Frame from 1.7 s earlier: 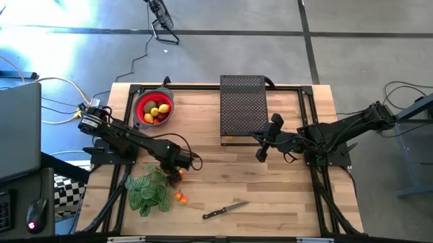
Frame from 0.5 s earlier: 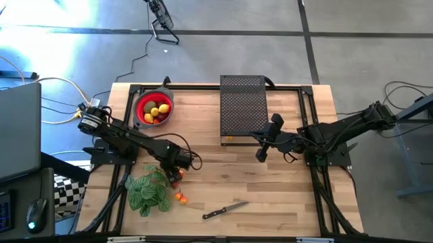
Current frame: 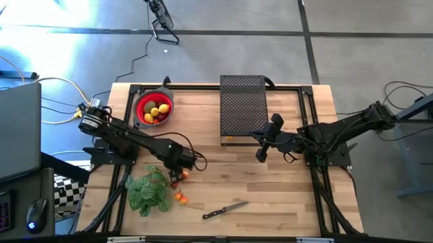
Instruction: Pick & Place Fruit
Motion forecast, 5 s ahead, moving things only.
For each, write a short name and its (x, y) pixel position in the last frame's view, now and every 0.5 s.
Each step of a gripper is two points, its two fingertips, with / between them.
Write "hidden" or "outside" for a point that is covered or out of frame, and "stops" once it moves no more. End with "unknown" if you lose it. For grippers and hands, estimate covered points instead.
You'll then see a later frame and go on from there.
robot's left gripper: (173, 162)/(177, 171) (169, 138)/(172, 148) (166, 104)/(171, 113) (152, 83)/(162, 87) (146, 96)/(156, 99) (152, 101)/(162, 103) (153, 100)/(164, 102) (153, 98)/(163, 102) (168, 108)/(173, 112) (182, 133)/(185, 137) (187, 138)/(189, 142)
robot's right gripper: (249, 133)/(250, 133) (249, 133)/(250, 133) (250, 133)/(250, 133) (250, 133)/(250, 133) (250, 133)/(250, 133) (250, 133)/(250, 133) (250, 133)/(250, 133) (250, 133)/(250, 133) (250, 134)/(250, 134) (252, 140)/(252, 140) (268, 133)/(268, 133)

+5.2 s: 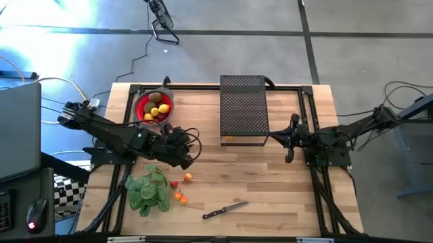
robot's left gripper: (191, 139)/(194, 143) (203, 158)/(205, 163) (204, 167)/(205, 172) (193, 164)/(198, 172) (187, 162)/(195, 171) (189, 159)/(195, 170) (189, 159)/(195, 169) (190, 161)/(197, 172) (184, 166)/(191, 176) (182, 171)/(190, 179) (181, 171)/(190, 179)

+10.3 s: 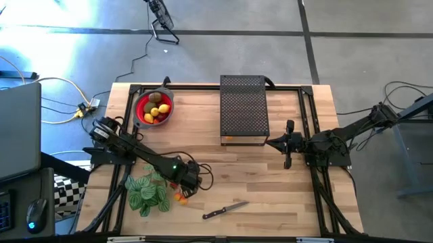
robot's left gripper: (184, 174)/(188, 181) (185, 174)/(188, 181) (185, 175)/(189, 181) (186, 175)/(190, 181) (187, 164)/(189, 169) (183, 133)/(187, 138) (168, 110)/(173, 113) (156, 95)/(161, 97) (159, 93)/(164, 95) (159, 93)/(164, 95) (158, 93)/(167, 97)

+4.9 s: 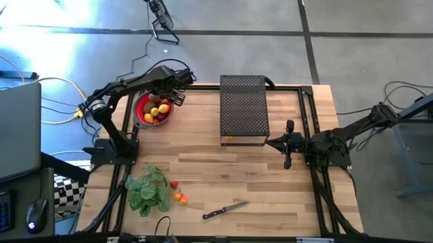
robot's left gripper: (158, 93)/(167, 97) (159, 91)/(169, 97) (174, 97)/(180, 103) (175, 127)/(178, 131) (180, 147)/(183, 152) (187, 154)/(189, 158) (188, 166)/(191, 170) (179, 184)/(183, 188) (175, 190)/(179, 192) (174, 189)/(178, 192) (171, 191)/(176, 194)

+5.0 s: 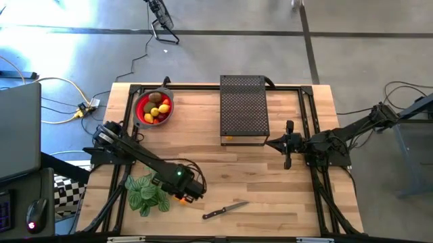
robot's left gripper: (171, 191)/(176, 194) (169, 189)/(173, 192) (168, 190)/(173, 192) (168, 189)/(173, 191) (168, 189)/(173, 192) (168, 189)/(172, 192) (170, 190)/(170, 191) (170, 188)/(170, 188) (173, 169)/(173, 169) (166, 139)/(166, 139) (160, 115)/(160, 115)

